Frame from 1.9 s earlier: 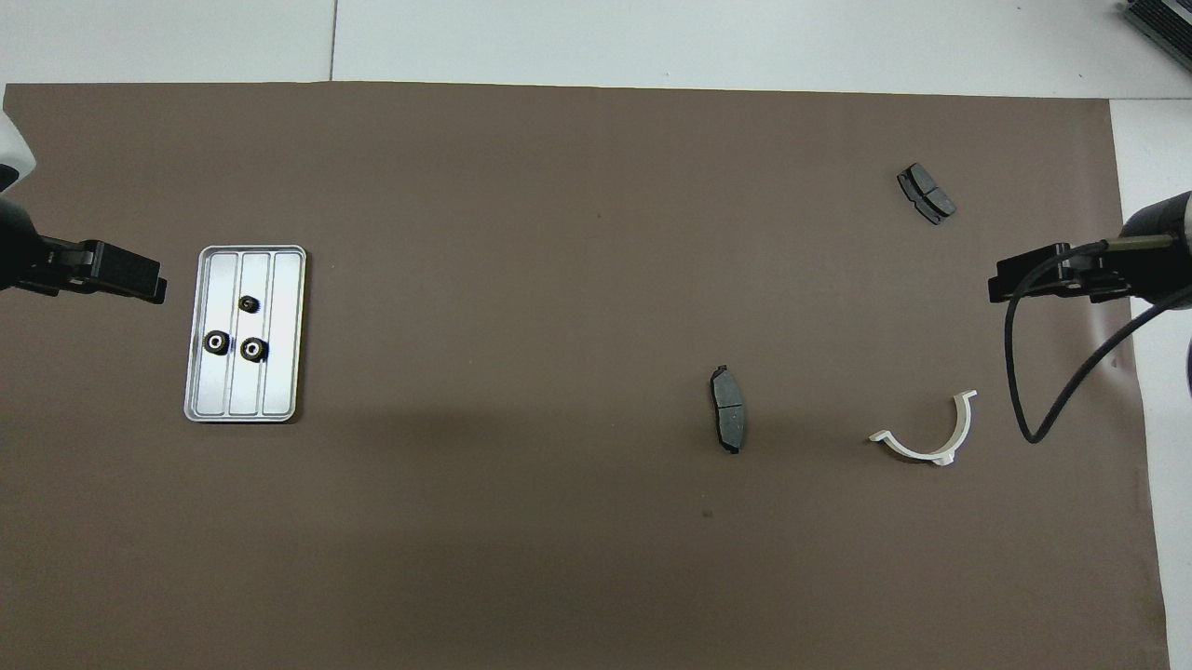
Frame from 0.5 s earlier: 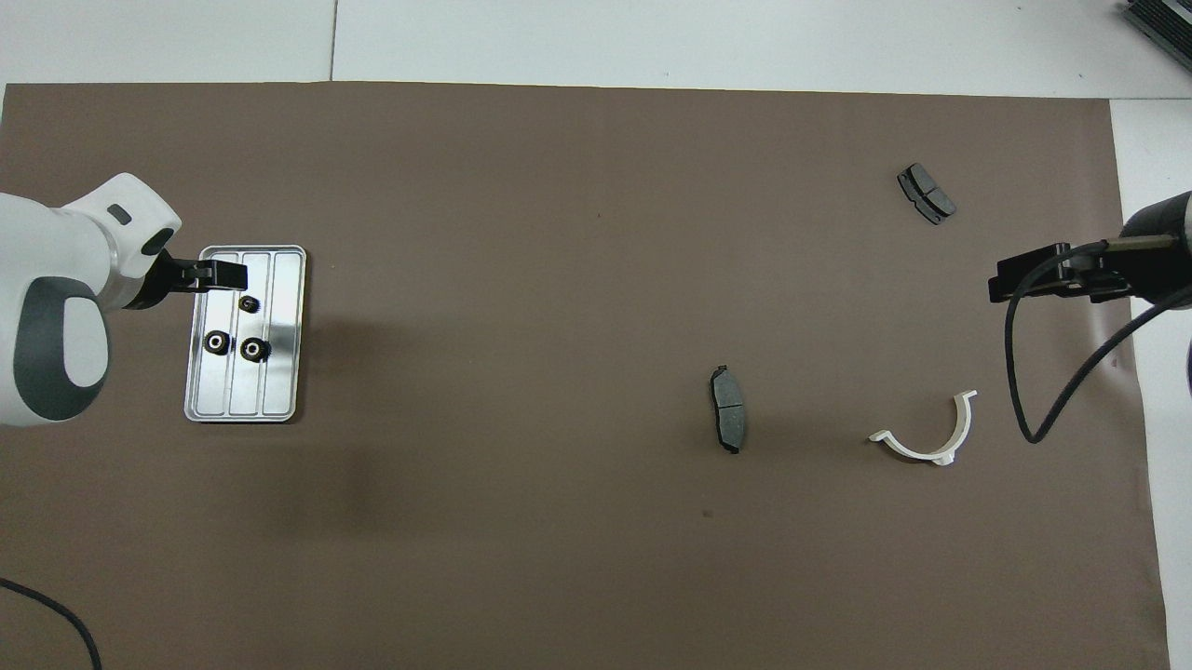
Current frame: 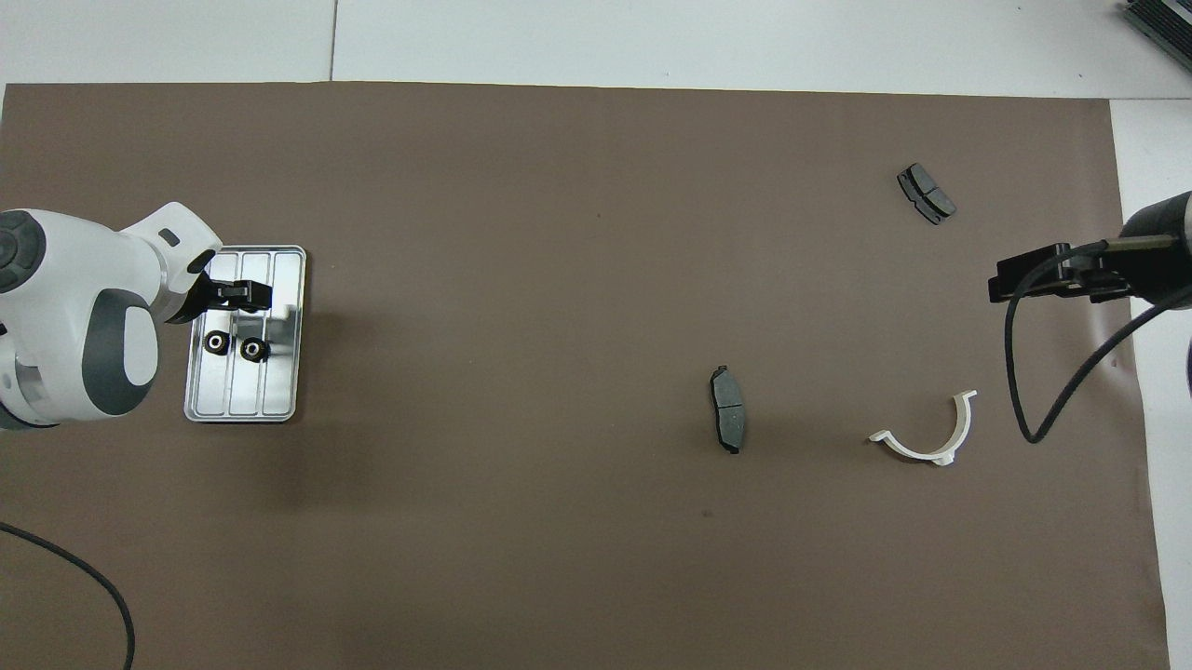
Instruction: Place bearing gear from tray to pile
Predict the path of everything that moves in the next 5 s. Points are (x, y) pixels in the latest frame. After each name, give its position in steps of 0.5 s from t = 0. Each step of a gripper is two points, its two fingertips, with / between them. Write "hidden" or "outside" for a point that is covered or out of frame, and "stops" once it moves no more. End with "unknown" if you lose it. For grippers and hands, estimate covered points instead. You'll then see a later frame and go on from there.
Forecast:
small black bearing gear: (248, 303) (248, 303) (248, 303) (245, 296) (278, 264) (361, 230) (542, 247) (554, 247) (534, 255) stops
robot's left gripper: (259, 296)/(196, 298) (254, 290)/(216, 291) (252, 296)/(226, 297) (249, 296)/(232, 297) (236, 253)/(217, 255) (438, 238)/(421, 243) (536, 243)/(521, 249) (545, 249)/(513, 260) (456, 219)/(393, 252) (311, 222)/(247, 268) (251, 292)/(195, 337)
robot's right gripper: (1093, 289)/(1000, 289) (1093, 289)/(1000, 289) (1093, 289)/(1000, 289) (1093, 289)/(1000, 289) (1093, 289)/(1000, 289) (1093, 289)/(1000, 289) (1088, 289)/(994, 290) (1086, 289)/(993, 290) (1067, 290)/(974, 293) (869, 261)/(786, 273) (685, 245)/(613, 254)

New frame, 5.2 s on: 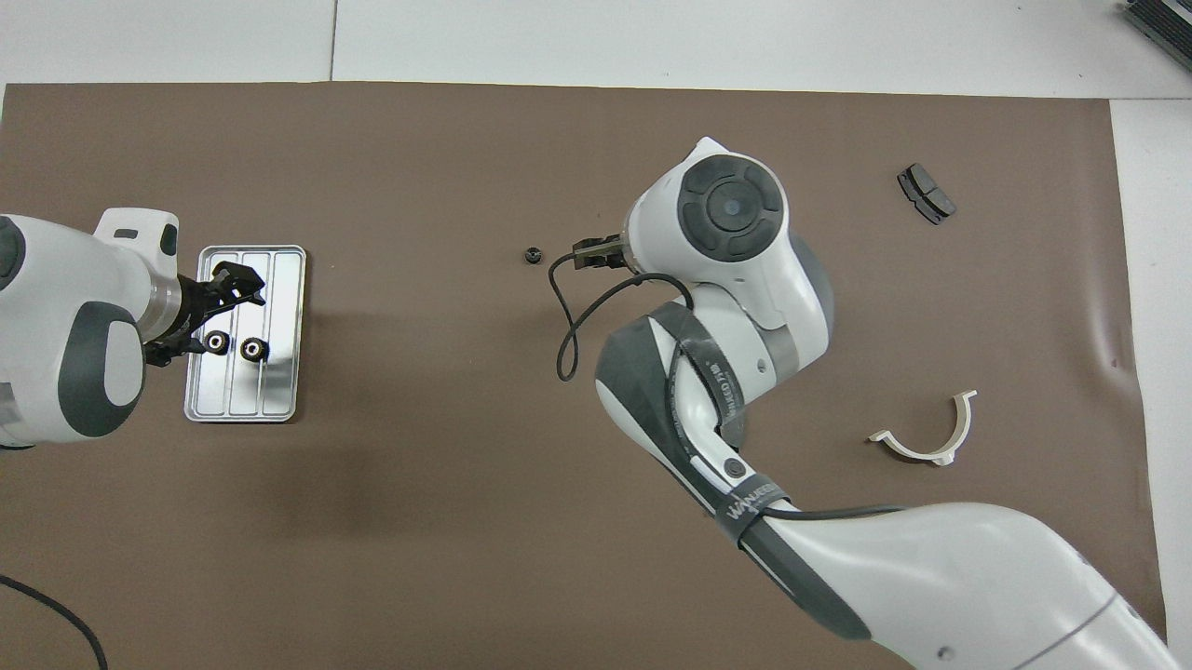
black bearing gear: (253, 348) (253, 348) (253, 348) (253, 348) (268, 303) (280, 275) (292, 271) (394, 267) (549, 266) (597, 282) (572, 288)
robot's left gripper: (256, 313)/(202, 358) (264, 334)/(234, 364) (265, 333)/(237, 361) (259, 338)/(241, 355) (256, 269)/(234, 286) (292, 266)/(269, 281) (298, 266)/(275, 281) (400, 252)/(377, 263) (554, 260)/(533, 270) (586, 282)/(561, 295) (472, 224)/(416, 270)
robot's right gripper: (629, 245)/(561, 254) (588, 233)/(524, 243) (566, 254)/(506, 268) (559, 254)/(513, 265) (553, 250)/(523, 256) (548, 244)/(527, 248) (556, 236)/(540, 239) (636, 191)/(620, 193) (768, 155)/(752, 158) (864, 183)/(847, 186) (889, 214)/(873, 217)

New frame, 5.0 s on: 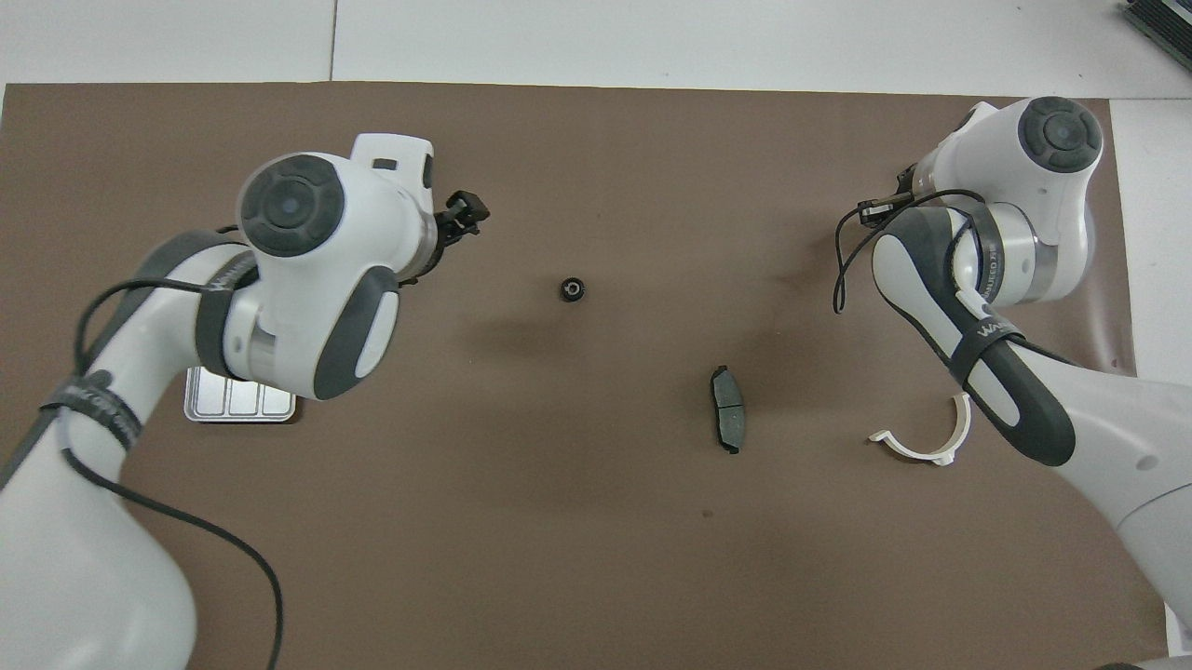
black bearing gear: (572, 289) (572, 289) (572, 289) (572, 289) (572, 289) hidden hidden (572, 289) (574, 286) (589, 273) (665, 240)
black bearing gear: hidden hidden (216, 342) (216, 342) (216, 342) (216, 342) (216, 342) (213, 337) (217, 306) (285, 261) (412, 247)
robot's left gripper: (471, 224)/(415, 270) (296, 231)/(248, 288) (215, 289)/(171, 344) (218, 312)/(189, 349) (220, 310)/(191, 347) (223, 315)/(192, 353) (223, 317)/(194, 355) (214, 325)/(199, 344) (201, 289)/(183, 309) (300, 245)/(279, 261) (435, 238)/(411, 250)
robot's right gripper: (889, 214)/(873, 217) (907, 236)/(888, 239) (915, 227)/(868, 235) (730, 228)/(681, 234) (622, 257)/(572, 263) (591, 271)/(544, 279) (605, 282)/(563, 290) (602, 286)/(564, 294) (599, 284)/(571, 290) (606, 276)/(583, 281) (696, 219)/(673, 225)

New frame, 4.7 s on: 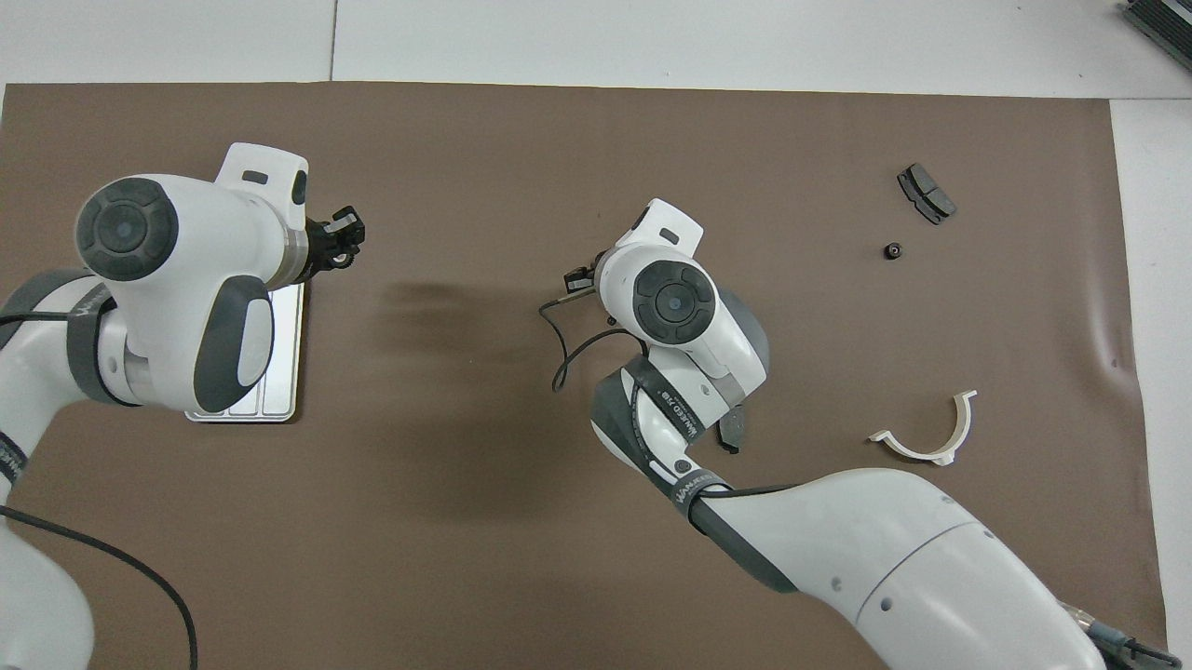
black bearing gear: (602, 262) (717, 221) (828, 182) stops
black bearing gear: (346, 249) (466, 245) (579, 240) (587, 253) (569, 263) (564, 264) (564, 264) (564, 264) hidden hidden hidden
robot's left gripper: (362, 239)/(340, 253) (503, 221)/(481, 232) (571, 240)/(551, 251) (580, 254)/(554, 267) (539, 224)/(482, 256) (361, 216)/(290, 239) (235, 232)/(158, 245) (122, 252)/(36, 255) (156, 273)/(58, 268) (179, 278)/(79, 278) (169, 280)/(69, 281)
robot's right gripper: (626, 257)/(604, 262) (756, 198)/(733, 204) (841, 183)/(818, 188) (857, 182)/(835, 186) (862, 176)/(821, 184) (760, 174)/(718, 182) (611, 220)/(569, 227) (587, 231)/(550, 240) (590, 250)/(555, 258) (584, 258)/(552, 267) (581, 260)/(557, 266)

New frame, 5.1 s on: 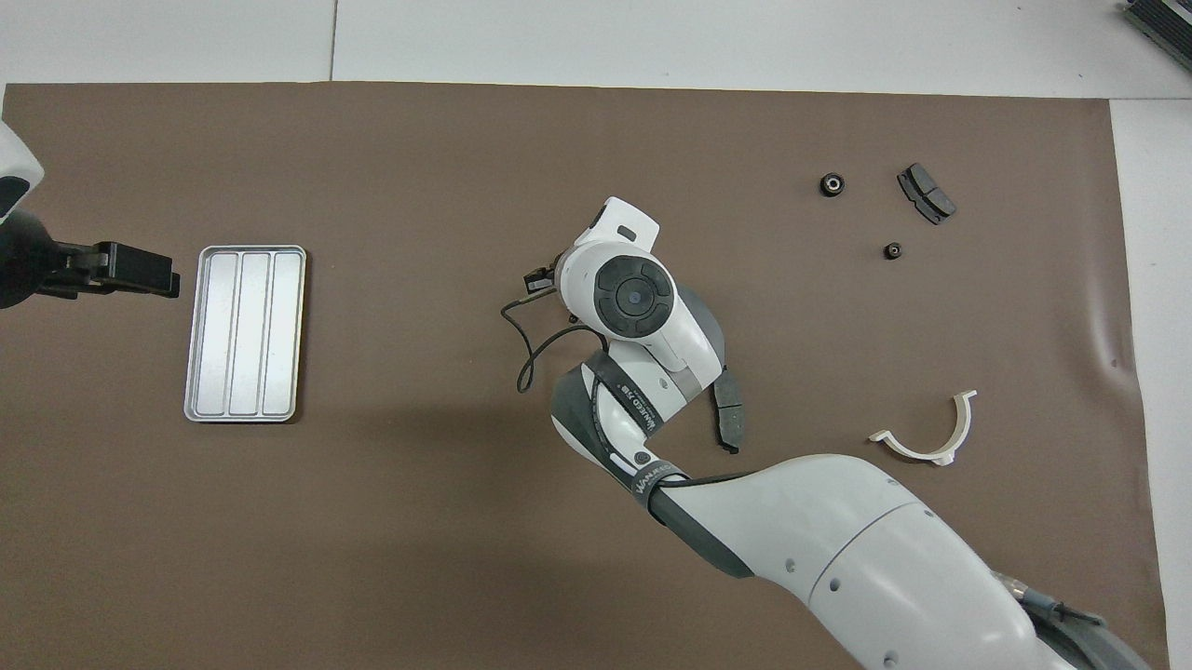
robot's right gripper: (580, 260)/(558, 266) (591, 247)/(569, 253) (688, 205)/(666, 212) (808, 198)/(786, 204) (850, 245)/(828, 252) (853, 269)/(829, 276) (879, 265)/(836, 277) (946, 268)/(892, 278) (1012, 291)/(939, 289) (1065, 289)/(968, 277) (1121, 277)/(1024, 281)

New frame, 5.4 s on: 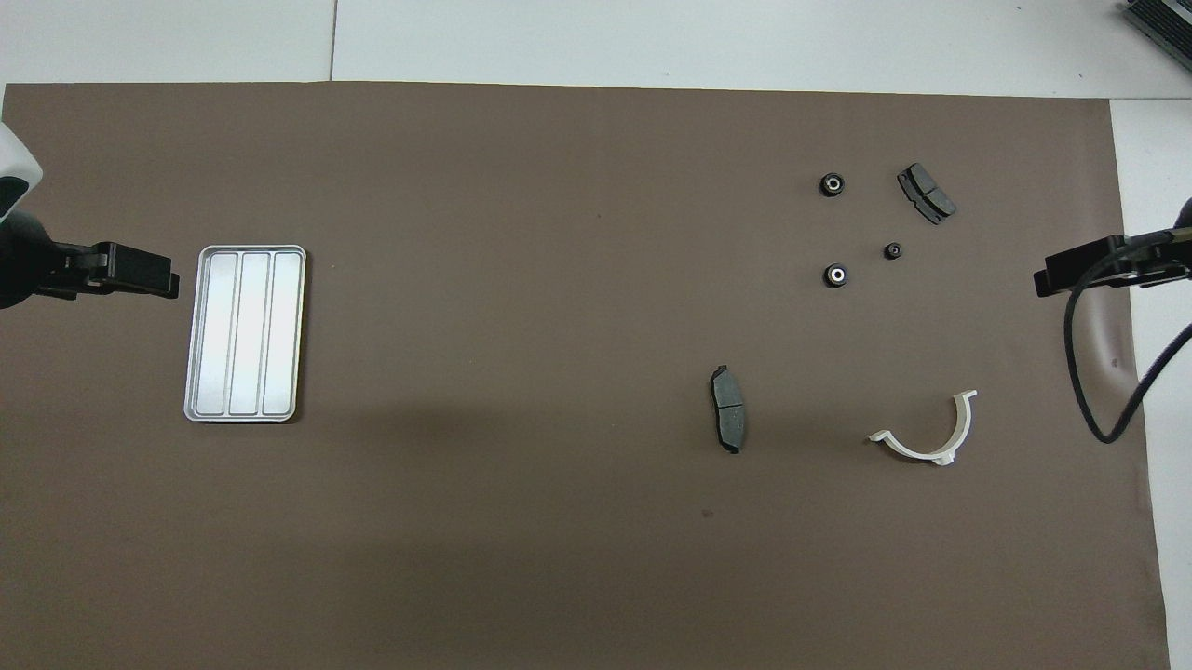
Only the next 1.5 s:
robot's right gripper: (1188, 277)/(1092, 286) outside/(1105, 289) (1171, 276)/(1076, 289) (1106, 273)/(1013, 286)

